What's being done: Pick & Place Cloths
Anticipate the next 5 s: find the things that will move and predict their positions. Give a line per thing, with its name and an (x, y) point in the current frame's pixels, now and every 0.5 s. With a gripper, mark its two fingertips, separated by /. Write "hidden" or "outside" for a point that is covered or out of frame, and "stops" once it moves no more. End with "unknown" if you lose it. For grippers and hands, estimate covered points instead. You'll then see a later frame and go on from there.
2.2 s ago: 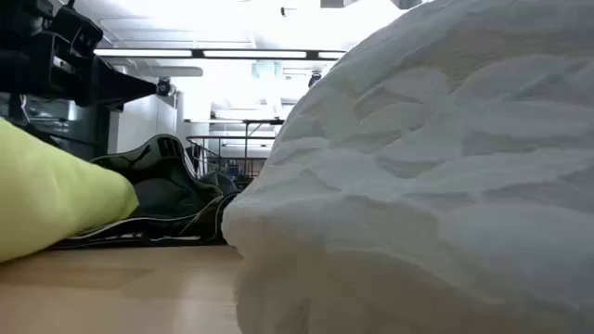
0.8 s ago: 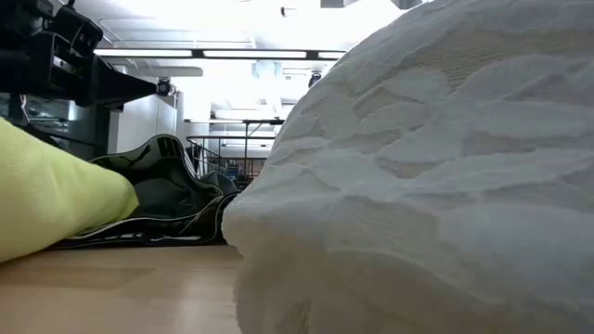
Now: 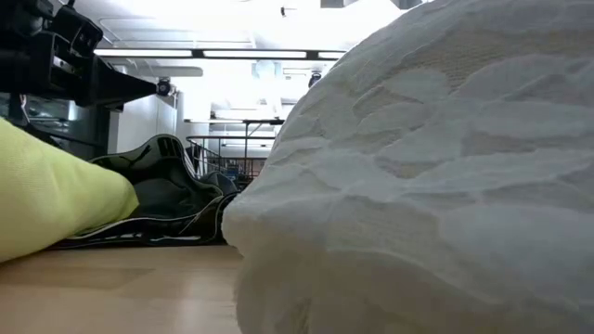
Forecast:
robot's right gripper: (488, 68)/(488, 68) (488, 68)/(488, 68) (488, 68)/(488, 68) (488, 68)/(488, 68) (488, 62)/(488, 62) (505, 41)/(505, 41) outside outside outside outside/(494, 14) outside/(417, 27)

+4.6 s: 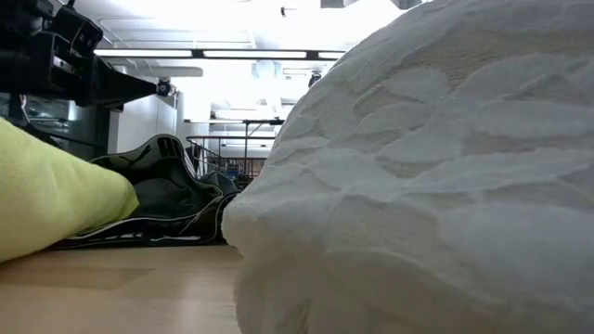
white lace garment: (440, 184) (440, 184) (440, 184) (439, 185) (434, 193) (427, 203) (420, 207) (411, 200) (393, 176) (277, 91) (252, 27)
robot's right gripper: outside/(477, 17) outside/(411, 27) outside/(386, 56) (433, 26)/(402, 93) (468, 106)/(386, 138) (425, 216)/(375, 215) (398, 264)/(372, 250) (396, 264)/(389, 258) (397, 170)/(398, 177) outside outside

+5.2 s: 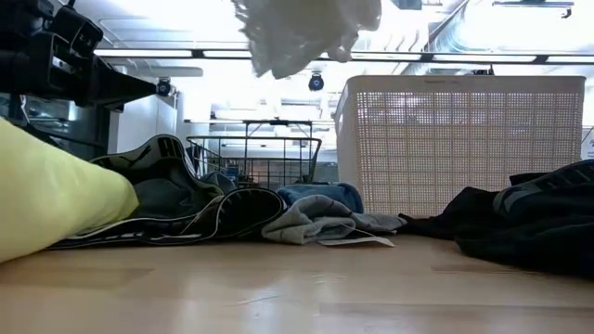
white lace garment: (306, 19) (370, 21) (430, 42) (443, 67) (449, 107) hidden hidden hidden hidden hidden hidden
robot's right gripper: outside outside outside (445, 38)/(449, 38) (428, 90)/(434, 90) (421, 128)/(426, 127) (428, 151)/(433, 150) (439, 177)/(442, 175) (438, 200)/(442, 199) (437, 207)/(445, 206) (417, 164)/(442, 167)

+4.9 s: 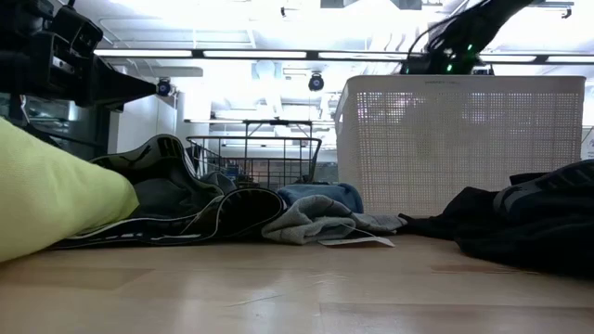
robot's left gripper: (154, 94)/(154, 94) (154, 94)/(154, 94) (154, 94)/(154, 94) (154, 94)/(154, 94) (154, 94)/(154, 94) (156, 95)/(156, 95) (146, 82)/(146, 82) (142, 77)/(142, 77) (131, 20)/outside (103, 3)/outside (37, 3)/outside
robot's right gripper: (419, 176)/(441, 177) (421, 115)/(445, 124) (461, 48)/(470, 75) (500, 4)/(493, 45) outside/(444, 34) outside/(425, 28) outside/(407, 11) outside/(409, 9) outside/(409, 9) outside/(410, 9) outside/(412, 3)

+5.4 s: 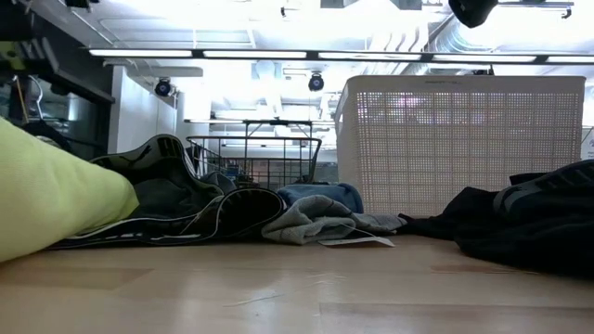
yellow garment: (48, 192) (48, 192) (48, 192) (48, 192) (47, 191) (47, 181) (114, 135) (168, 105) (217, 80) (267, 56) (252, 53)
robot's right gripper: outside/(413, 0) outside/(420, 12) outside/(424, 22) outside/(424, 23) outside/(424, 23) outside/(427, 28) outside/(421, 15) outside outside outside outside/(296, 19)

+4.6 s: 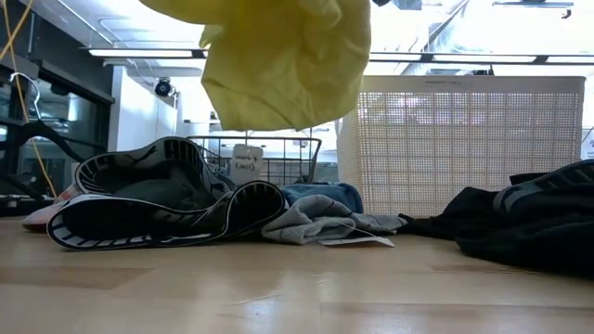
yellow garment: (277, 51) (246, 54) (202, 39) (226, 35) (226, 24) (252, 16) (301, 12) (352, 15) (385, 22) hidden hidden
robot's right gripper: outside outside/(290, 28) outside/(246, 0) outside outside outside outside outside (399, 14)/(401, 15) (423, 72)/(425, 72) (429, 116)/(431, 117)

